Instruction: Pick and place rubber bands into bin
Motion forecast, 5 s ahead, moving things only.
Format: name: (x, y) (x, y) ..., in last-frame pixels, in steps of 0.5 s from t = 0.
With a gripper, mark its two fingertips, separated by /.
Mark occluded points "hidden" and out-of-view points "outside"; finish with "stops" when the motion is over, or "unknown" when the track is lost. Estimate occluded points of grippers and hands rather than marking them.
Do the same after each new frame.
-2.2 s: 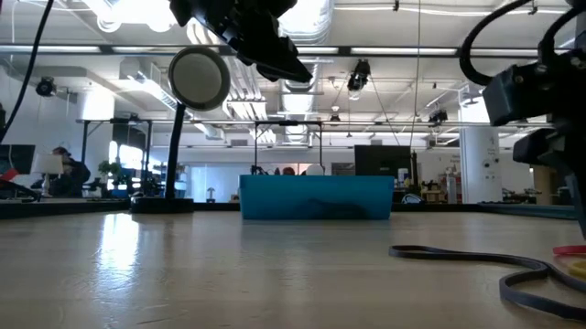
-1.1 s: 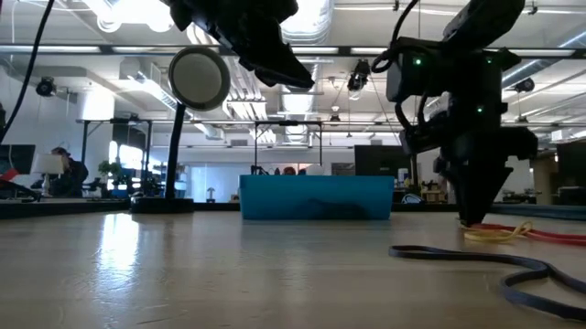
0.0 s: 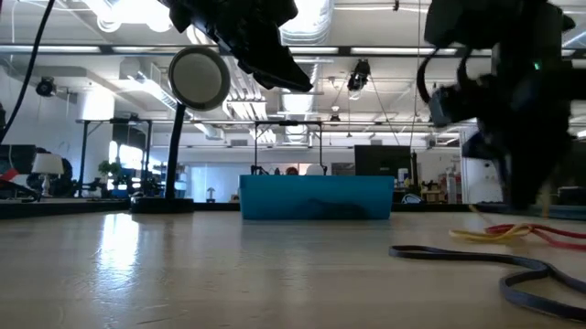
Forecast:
yellow rubber band: (500, 225) (451, 108) (393, 105) (356, 137) hidden hidden hidden hidden hidden hidden hidden
robot's left gripper: (310, 88)/(306, 83) (314, 83)/(311, 78) (320, 74)/(319, 67) (318, 74)/(318, 64) (314, 78)/(315, 67) (314, 80)/(315, 70) stops
robot's right gripper: (521, 219)/(521, 219) (432, 82)/(432, 82) (372, 42)/(372, 42) (341, 110)/(341, 110) (340, 150)/(342, 152) (401, 119)/(397, 130) (474, 139)/(466, 154) (500, 181)/(486, 186) (520, 205)/(504, 208) (524, 216)/(508, 218) (528, 255)/(510, 252)

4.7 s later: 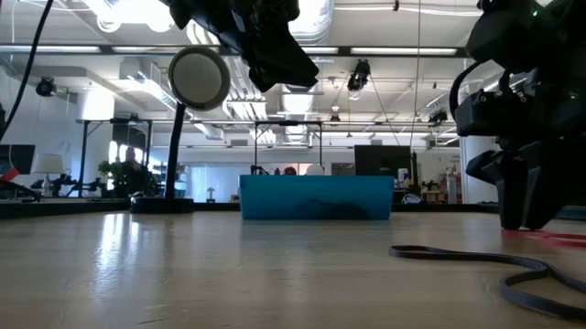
red rubber band: (548, 238) (534, 235) (519, 232) (504, 229) (507, 230) (510, 231) (511, 231) (506, 232) (501, 232) (500, 232) (481, 228)
robot's right gripper: (529, 230)/(512, 231) (512, 248)/(500, 244) (494, 239)/(489, 236) (485, 241)/(480, 239) (532, 249)/(520, 249) (541, 255)/(535, 255) (502, 228)/(502, 228) (479, 173)/(479, 173) (549, 229)/(534, 235) (542, 254)/(523, 253) (509, 247)/(493, 238)

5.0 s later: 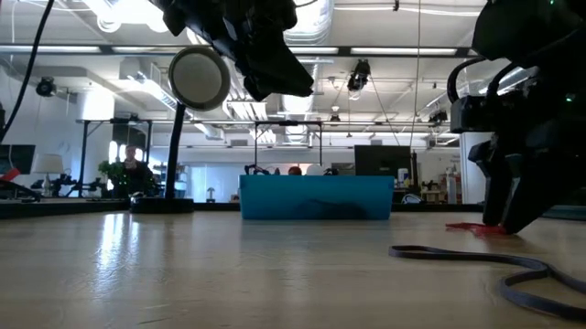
red rubber band: (481, 228) (475, 228) (479, 232) (480, 233) (481, 226) (467, 186) (468, 203) (470, 220) (471, 227) (471, 227) (458, 199)
robot's right gripper: (509, 247)/(493, 238) (508, 247)/(490, 240) (533, 270)/(501, 261) (526, 270)/(514, 266) (509, 238)/(509, 238) (461, 160)/(461, 160) (437, 131)/(437, 131) (468, 191)/(460, 192) (479, 213)/(462, 212) (481, 241)/(464, 238) (480, 245)/(476, 243)

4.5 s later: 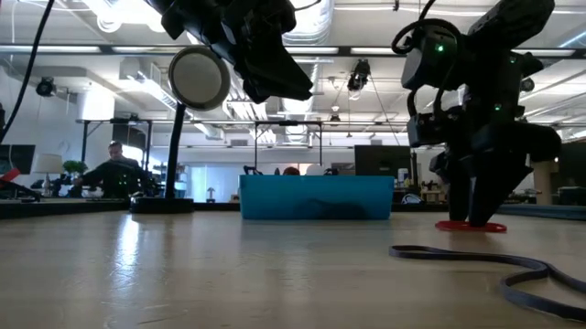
red rubber band: (471, 227) (458, 199) (446, 172) (420, 141) (360, 135) (342, 165) hidden hidden hidden hidden hidden
robot's left gripper: (309, 95)/(309, 87) (308, 97)/(308, 89) (308, 97)/(308, 89) (308, 97)/(308, 88) (315, 88)/(315, 79) (315, 89)/(315, 79) (314, 90)/(315, 80) (311, 92)/(309, 83) (323, 50)/(312, 37) (457, 43)/(457, 19) (463, 198)/(467, 194)
robot's right gripper: (481, 241)/(464, 238) (480, 245)/(476, 243) (484, 225)/(484, 225) (418, 136)/(418, 136) (353, 127)/(353, 127) (341, 169)/(341, 169) (333, 165)/(336, 167) (363, 129)/(365, 135) (446, 116)/(449, 124) (544, 133)/(541, 145) outside/(583, 167)

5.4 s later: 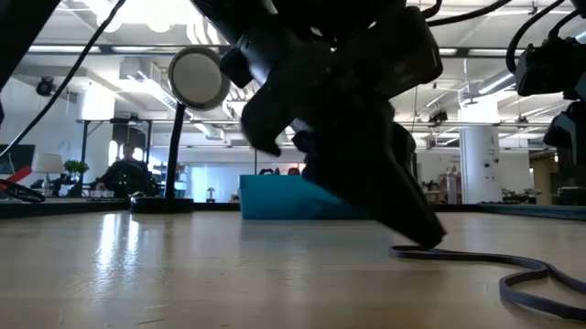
dark purple rubber band: (513, 275) (505, 275) (501, 275) (500, 274) (476, 270) (395, 251) (376, 247) stops
robot's left gripper: (434, 233)/(430, 236) (371, 245)/(370, 256) (405, 218)/(404, 223) (427, 225)/(428, 230) (362, 259)/(363, 270) (315, 223)/(318, 233) (324, 232)/(328, 236) (336, 235)/(341, 234) (347, 235)/(347, 233) (328, 262)/(330, 268) (327, 264)/(327, 264)
robot's right gripper: outside (583, 152)/(576, 162) (566, 147)/(560, 157) (560, 148)/(554, 157) (561, 151)/(556, 160) (562, 152)/(556, 161) (560, 150)/(554, 159) (557, 149)/(552, 158) (553, 149)/(548, 158) (551, 148)/(546, 157) (550, 155)/(545, 163)

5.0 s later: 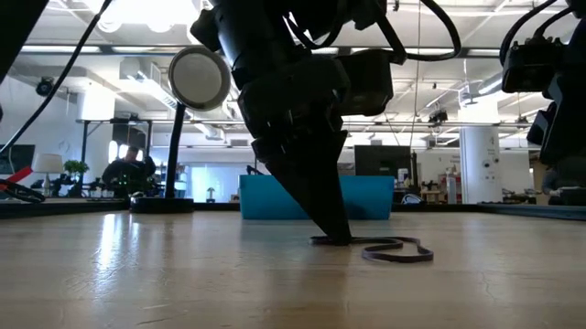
dark purple rubber band: (377, 248) (405, 223) (384, 245) (384, 245) (384, 245) (385, 245) (395, 246) (401, 246) (405, 247) (409, 250) (409, 250)
robot's left gripper: (327, 264)/(327, 264) (382, 166)/(382, 166) (380, 113)/(380, 113) (347, 177)/(352, 175) (333, 194)/(346, 188) (329, 225)/(347, 214) (358, 245)/(381, 228) (364, 244)/(379, 241) (370, 244)/(383, 250) (378, 257)/(394, 266) (372, 284)/(387, 304)
robot's right gripper: (550, 155)/(545, 163) (550, 158)/(545, 166) (546, 163)/(541, 170) (549, 174)/(544, 181) (544, 176)/(539, 182) (544, 175)/(539, 182) (538, 167)/(533, 175) stops

